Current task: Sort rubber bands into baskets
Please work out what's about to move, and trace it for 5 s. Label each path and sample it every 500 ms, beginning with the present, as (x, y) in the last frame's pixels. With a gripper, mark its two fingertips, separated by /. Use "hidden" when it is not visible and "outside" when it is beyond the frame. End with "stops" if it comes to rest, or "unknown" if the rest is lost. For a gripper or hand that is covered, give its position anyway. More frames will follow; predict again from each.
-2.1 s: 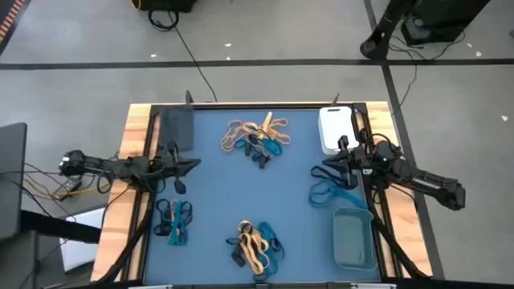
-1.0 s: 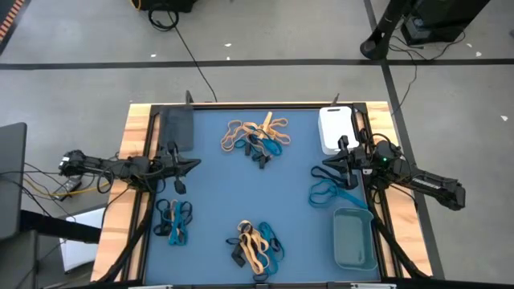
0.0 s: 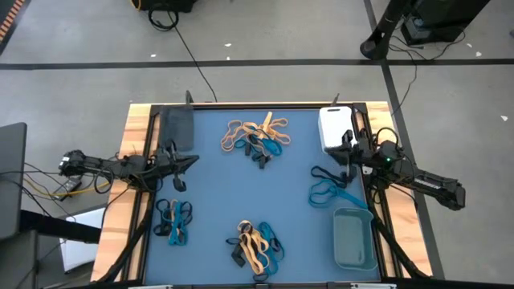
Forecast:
tan rubber band: (233, 138) (233, 138) (233, 138) (233, 138) (233, 138) (233, 138) (233, 137) (233, 137) (230, 132) (201, 128) (184, 131)
robot's left gripper: (199, 156)/(199, 156) (198, 143)/(200, 146) (211, 136)/(216, 141) (232, 130)/(235, 136) (235, 132)/(237, 137) (234, 130)/(236, 135) (232, 131)/(235, 136) (232, 135)/(232, 136) (228, 122)/(228, 122) (198, 110)/(199, 110) (176, 117)/(176, 117)
robot's right gripper: (324, 146)/(324, 144) (321, 136)/(323, 133) (315, 136)/(320, 129) (313, 138)/(317, 133) (311, 141)/(315, 136) stops

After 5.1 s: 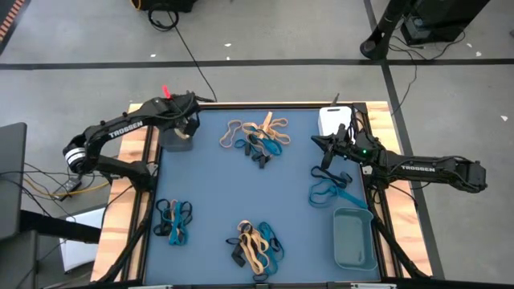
robot's left gripper: (174, 117)/(174, 117) (171, 115)/(176, 118) (191, 109)/(197, 111) (213, 118)/(217, 121) (219, 118)/(223, 122) (227, 127)/(231, 131) (231, 130)/(235, 133) (228, 133)/(230, 135) (236, 134)/(236, 135) (232, 134)/(234, 136) (232, 139)/(235, 142)
robot's right gripper: (311, 137)/(311, 137) (311, 138)/(311, 138) (311, 138)/(311, 137) (313, 134)/(313, 134) (312, 134)/(313, 133) (310, 135)/(310, 135) (308, 140)/(308, 139) (306, 138)/(306, 138) (305, 139)/(305, 139) (303, 145)/(305, 143) (303, 145)/(306, 140)

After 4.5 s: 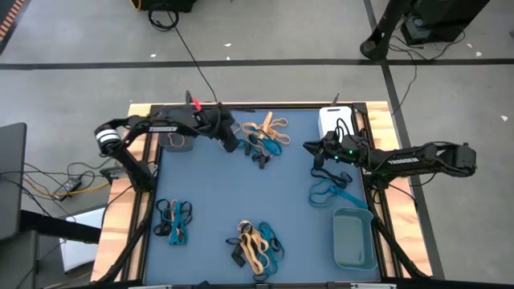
tan rubber band: (230, 133) (230, 133) (226, 131) (203, 128) (176, 131) (174, 138) (175, 139) hidden hidden hidden hidden
robot's left gripper: (232, 134)/(234, 136) (232, 139)/(235, 142) (229, 132)/(229, 132) (206, 119)/(206, 119) (176, 115)/(177, 115) (172, 124)/(176, 126) (190, 116)/(195, 119) (214, 116)/(217, 120) (230, 125)/(232, 130) (245, 133)/(247, 139) (246, 137)/(248, 143)
robot's right gripper: (303, 145)/(305, 143) (303, 145)/(306, 140) (304, 143)/(305, 142) (300, 143)/(302, 141) (299, 137)/(301, 134) (295, 138)/(297, 135) (287, 142)/(289, 139) (285, 146)/(286, 143) (288, 144)/(288, 144) (282, 145)/(283, 142) (286, 143)/(289, 137)

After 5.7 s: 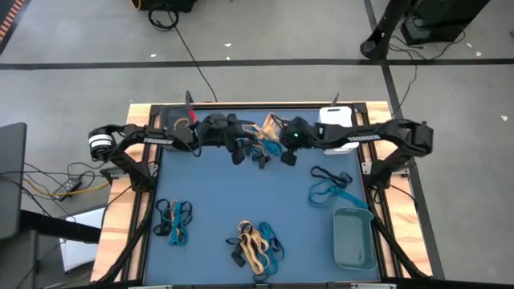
tan rubber band: (276, 135) (269, 139) (267, 140) (264, 147) (261, 146) (242, 131) (213, 120) (193, 125) (183, 133) (184, 132) hidden
robot's left gripper: (255, 136)/(256, 142) (260, 136)/(262, 145) (261, 135)/(262, 146) (265, 146)/(266, 152) (264, 144)/(264, 144) (241, 128)/(241, 128) (204, 118)/(204, 118) (184, 118)/(184, 119) (170, 121)/(179, 124) (182, 116)/(191, 119) (192, 119)/(201, 123)
robot's right gripper: (280, 142)/(280, 142) (273, 145)/(273, 144) (269, 147)/(270, 147) (266, 153)/(266, 152) (267, 152)/(268, 147) (282, 144)/(285, 139) (288, 139)/(291, 136) (285, 142)/(289, 138) (284, 148)/(289, 141) (283, 135)/(287, 130) (287, 127)/(292, 123)

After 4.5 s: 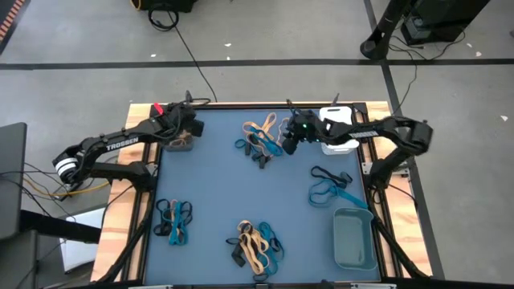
tan rubber band: (284, 132) (284, 132) (284, 132) (284, 132) (284, 132) (278, 135) (267, 141) (261, 143) stops
robot's left gripper: (182, 116)/(191, 119) (192, 119)/(201, 123) (199, 118)/(208, 123) (202, 118)/(211, 123) (204, 116)/(213, 121) (211, 117)/(219, 121) (240, 123)/(245, 131) (256, 131)/(259, 141) (256, 130)/(260, 140) (258, 135)/(258, 136) (258, 137)/(259, 138)
robot's right gripper: (283, 135)/(287, 130) (287, 127)/(292, 123) (290, 128)/(295, 124) (285, 126)/(290, 122) (284, 131)/(289, 128) (282, 139)/(282, 138) (264, 140)/(264, 140) (260, 138)/(260, 138) (256, 140)/(256, 140) stops

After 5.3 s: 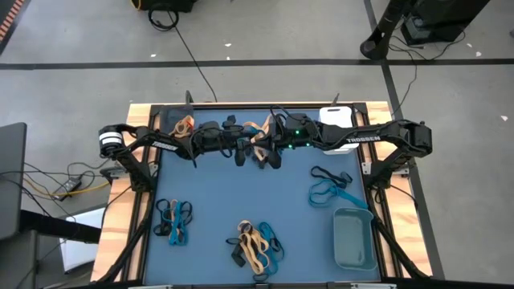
tan rubber band: (258, 146) (257, 145) (232, 141) (207, 137) (181, 133) (180, 137) (180, 137) (180, 137) hidden hidden (184, 127)
tan rubber band: (268, 125) (268, 125) (268, 125) (268, 125) (268, 125) (268, 125) (268, 125) (267, 125) (257, 127) (244, 133) (244, 137)
robot's left gripper: (257, 134)/(259, 141) (258, 136)/(259, 139) (249, 130)/(249, 130) (208, 111)/(208, 111) (176, 109)/(177, 109) (169, 113)/(170, 113) (173, 115)/(178, 116) (171, 113)/(177, 115) (198, 117)/(203, 120) (231, 124)/(234, 128) (245, 127)/(247, 132)
robot's right gripper: (254, 144)/(254, 144) (253, 146)/(253, 145) (263, 129)/(265, 125) (281, 112)/(286, 109) (278, 115)/(282, 111) (273, 118)/(277, 113) (274, 120)/(276, 118) (272, 117)/(272, 117) (254, 114)/(254, 114) (245, 122)/(245, 122) (244, 126)/(244, 126)

